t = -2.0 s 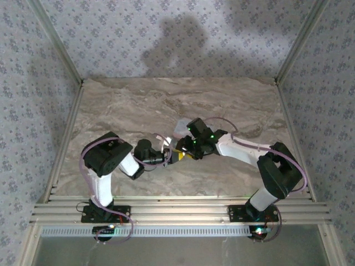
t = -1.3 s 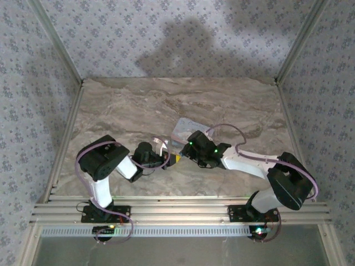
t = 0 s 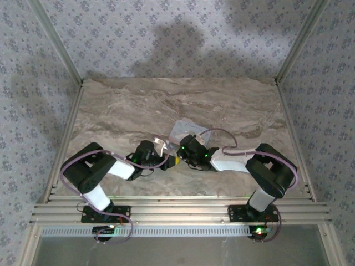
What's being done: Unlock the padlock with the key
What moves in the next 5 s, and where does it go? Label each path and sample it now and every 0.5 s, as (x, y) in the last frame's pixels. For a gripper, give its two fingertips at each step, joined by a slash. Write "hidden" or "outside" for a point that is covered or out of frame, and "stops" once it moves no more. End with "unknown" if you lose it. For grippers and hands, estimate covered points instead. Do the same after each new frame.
robot's left gripper: (178, 160)/(178, 160) (167, 153)/(173, 154) (167, 153)/(172, 154) (173, 150)/(175, 150) (174, 158)/(176, 159) stops

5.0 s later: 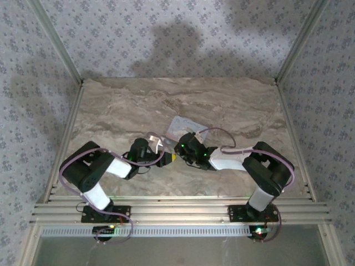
robot's left gripper: (175, 156)/(175, 156) (176, 157)/(176, 157) (178, 160)/(179, 160) (179, 160)/(179, 161) (178, 159)/(178, 159) (179, 160)/(179, 160) (179, 161)/(179, 161) (179, 161)/(180, 161) (180, 160)/(181, 160) (182, 160)/(182, 160) (183, 160)/(183, 160)
robot's right gripper: (177, 148)/(178, 150) (177, 149)/(179, 150) (181, 152)/(183, 154) (176, 151)/(184, 159) (185, 154)/(193, 161) (186, 154)/(193, 161) (183, 153)/(189, 160) (181, 151)/(186, 157) (179, 154)/(185, 160) (183, 154)/(187, 159) (186, 156)/(192, 163)

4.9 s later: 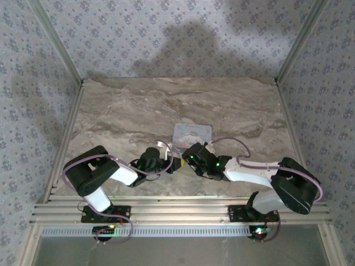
light blue tin box: (192, 139) (192, 139) (193, 138) (193, 138) (195, 139) (197, 142) (198, 143) (197, 141) (196, 140) (193, 138) (192, 137)
robot's left gripper: (183, 161)/(183, 161) (183, 160)/(183, 160) (184, 159)/(185, 159) (185, 160)/(185, 160) (181, 161)/(184, 161) (176, 155)/(181, 155) (173, 155)/(178, 155) (171, 155)/(176, 155) (170, 153)/(174, 153) (165, 152)/(169, 151) (155, 152)/(159, 151)
robot's right gripper: (185, 155)/(191, 162) (185, 155)/(190, 161) (185, 154)/(189, 160) (186, 155)/(188, 158) (190, 160)/(193, 162) (195, 167)/(199, 168) (198, 161)/(202, 161) (203, 159)/(206, 157) (198, 159)/(200, 157) (195, 151)/(197, 148) (190, 151)/(190, 148)

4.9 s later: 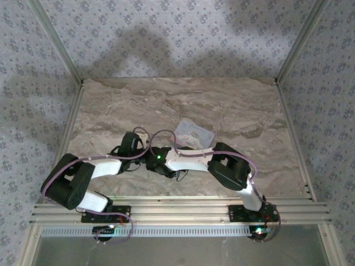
light blue tin box: (192, 138) (194, 132) (189, 136) (185, 140) (181, 144) (180, 142) (180, 141) (180, 139) (181, 137) (180, 135) (179, 134)
robot's left gripper: (159, 154)/(163, 153) (146, 150)/(150, 148) (147, 146)/(152, 145) (149, 145)/(153, 143) (153, 146)/(157, 145) (154, 148)/(159, 148) (154, 151)/(158, 150) (154, 153)/(158, 152) stops
robot's right gripper: (192, 153)/(192, 150) (189, 140)/(190, 138) (182, 153)/(183, 150) (177, 152)/(179, 149) (176, 158)/(178, 156) (178, 156)/(180, 154) (177, 154)/(180, 153) (176, 154)/(178, 153) (177, 154)/(178, 152) stops

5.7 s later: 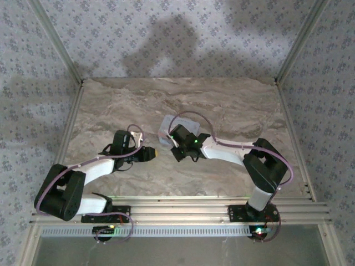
robot's left gripper: (153, 153)/(157, 153) (152, 153)/(156, 153) (151, 154)/(156, 153) (149, 153)/(154, 152) (141, 153)/(153, 152) (128, 148)/(144, 146) (121, 152)/(138, 148) (113, 135)/(132, 133) (104, 133)/(123, 132) (100, 130)/(119, 128) (101, 128)/(120, 126)
robot's right gripper: (177, 150)/(177, 150) (171, 146)/(171, 146) (172, 141)/(172, 141) (169, 140)/(169, 140) (161, 131)/(161, 131) (166, 143)/(166, 143) (155, 152)/(166, 146) (201, 131)/(222, 127) (242, 136)/(263, 141) (239, 129)/(259, 133) (242, 129)/(261, 132)

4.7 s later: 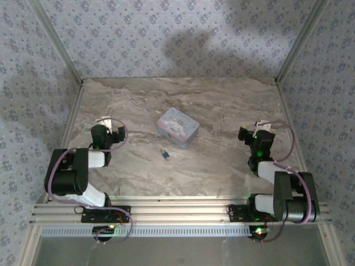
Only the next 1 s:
robot's right gripper: (245, 127)/(264, 131) (238, 127)/(257, 129) (238, 126)/(258, 128)

